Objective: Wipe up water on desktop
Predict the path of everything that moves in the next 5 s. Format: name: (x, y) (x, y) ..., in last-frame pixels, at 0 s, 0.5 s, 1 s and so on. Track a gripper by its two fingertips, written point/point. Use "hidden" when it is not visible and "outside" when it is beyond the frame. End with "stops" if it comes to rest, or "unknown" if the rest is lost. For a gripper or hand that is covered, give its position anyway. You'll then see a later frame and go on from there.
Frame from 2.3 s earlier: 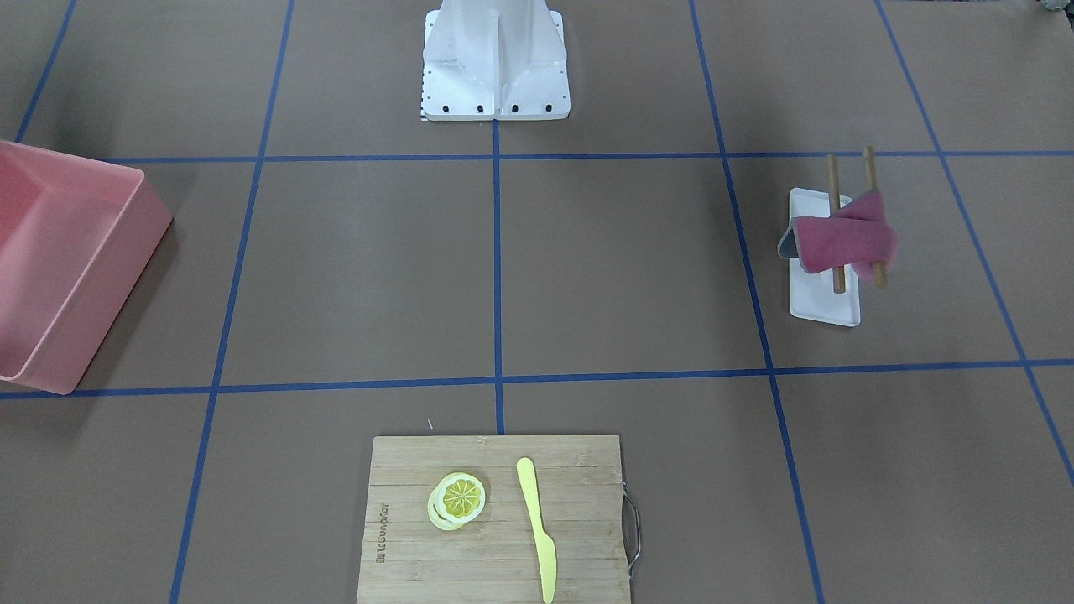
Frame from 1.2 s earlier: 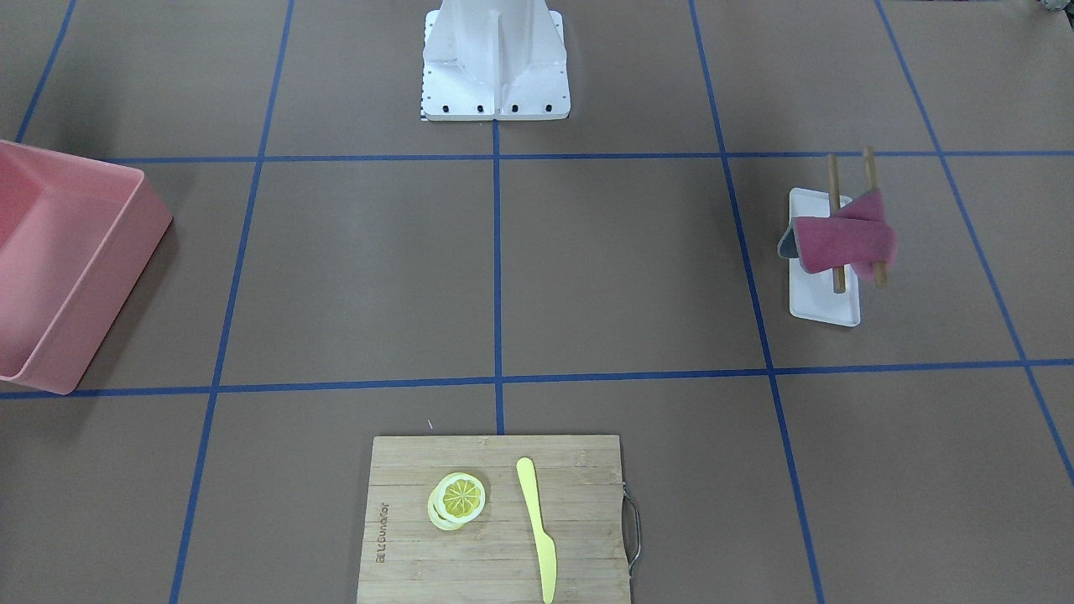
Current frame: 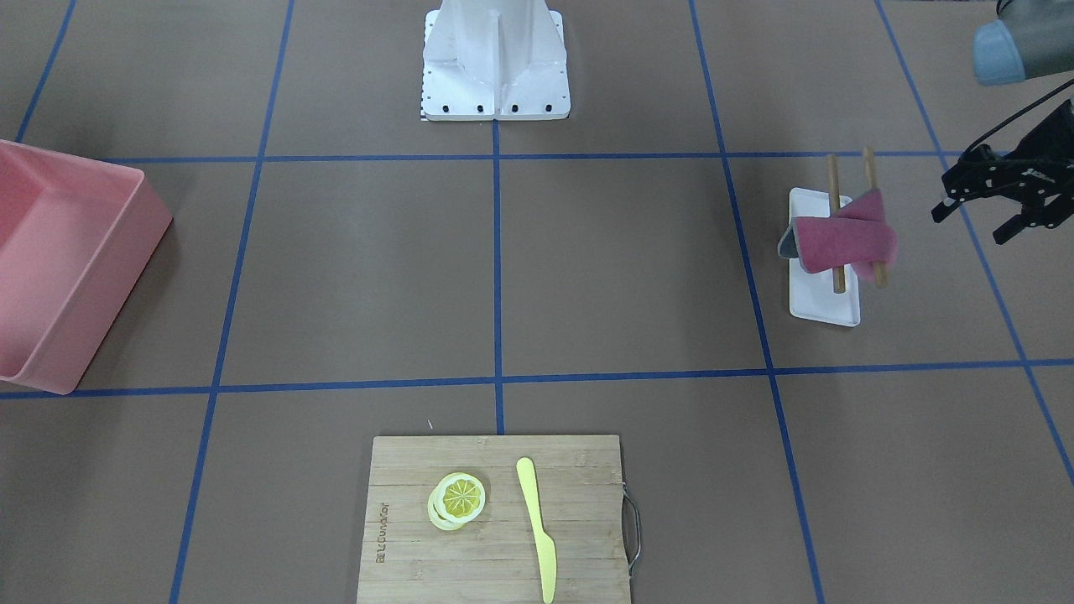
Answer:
pink cloth: (841, 237) (841, 237) (831, 246) (814, 262) (797, 279) (735, 263) (646, 227) (556, 192) (526, 184) (443, 215) (344, 251)
robot's left gripper: (987, 248)/(930, 228) (905, 251)/(866, 234) (877, 247)/(864, 241) (877, 245)/(873, 243) (850, 269)/(847, 268) (746, 278)/(744, 278) (625, 234)/(623, 234) (563, 181)/(560, 181) (558, 176)/(554, 176) (654, 220)/(620, 215) (869, 277)/(810, 271)
robot's right gripper: outside outside outside outside (99, 201)/(18, 218) (377, 188)/(305, 218) (497, 173)/(435, 201) (514, 183)/(463, 206) (495, 192)/(484, 197) (457, 197)/(455, 197) (345, 243)/(343, 243)

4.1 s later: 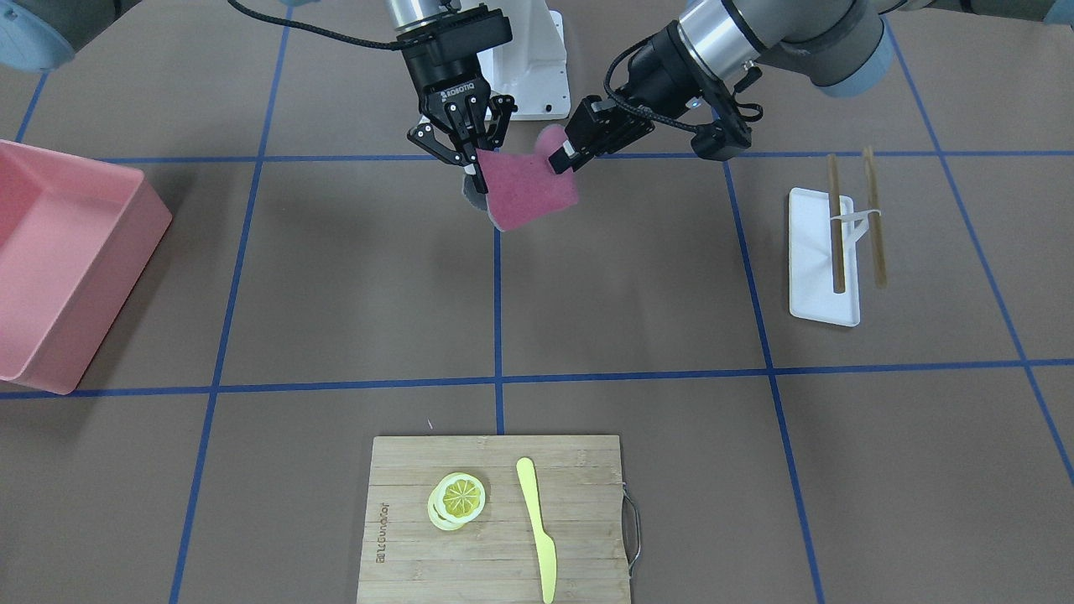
pink cloth: (525, 185) (426, 221) (327, 257) (239, 291) (273, 302) (350, 291) (454, 269) (453, 256) (378, 249) (325, 240) (338, 228)
robot's left gripper: (562, 179)/(557, 179) (685, 231)/(646, 226) (911, 280)/(849, 273) outside/(1056, 257) outside outside outside outside outside outside outside
robot's right gripper: (490, 191)/(485, 193) (446, 201)/(444, 202) (318, 250)/(316, 251) (184, 264)/(182, 264) (221, 282)/(219, 282) (442, 268)/(440, 268) (512, 241)/(510, 241) (327, 216)/(326, 216) (210, 198)/(209, 198) (398, 227)/(396, 227) (483, 193)/(481, 193)

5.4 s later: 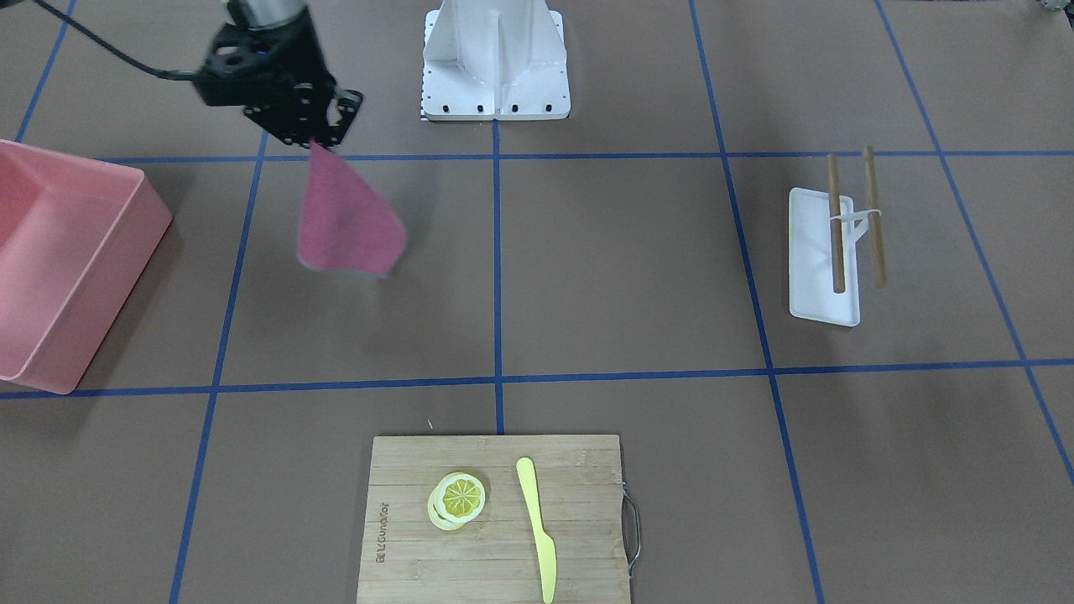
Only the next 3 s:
pink cloth: (347, 218) (168, 203) (35, 197) (43, 218) (47, 228) stops
robot's right gripper: (332, 172)/(331, 172) (36, 145)/(33, 146) outside outside outside outside outside

